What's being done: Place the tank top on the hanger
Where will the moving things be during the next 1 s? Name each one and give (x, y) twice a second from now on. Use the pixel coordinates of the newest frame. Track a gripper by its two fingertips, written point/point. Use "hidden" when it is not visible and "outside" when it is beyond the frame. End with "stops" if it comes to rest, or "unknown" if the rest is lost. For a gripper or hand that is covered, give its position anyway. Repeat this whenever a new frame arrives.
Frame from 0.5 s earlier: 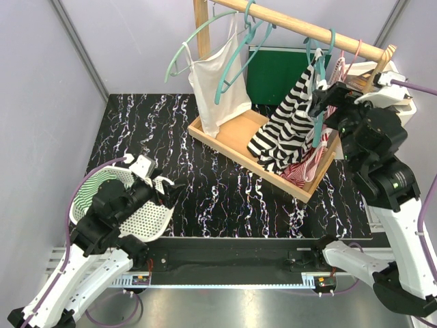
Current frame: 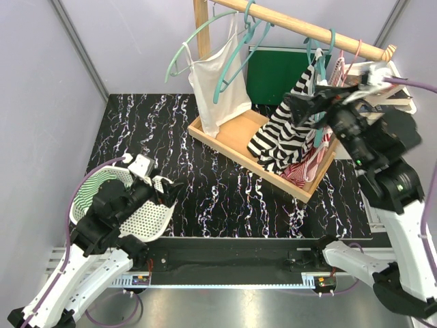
robot's left gripper: (161, 170)/(183, 182) (154, 170)/(178, 178) (152, 170)/(176, 176)
robot's right gripper: (286, 92)/(314, 86) (235, 149)/(257, 137) (247, 173)/(269, 165)

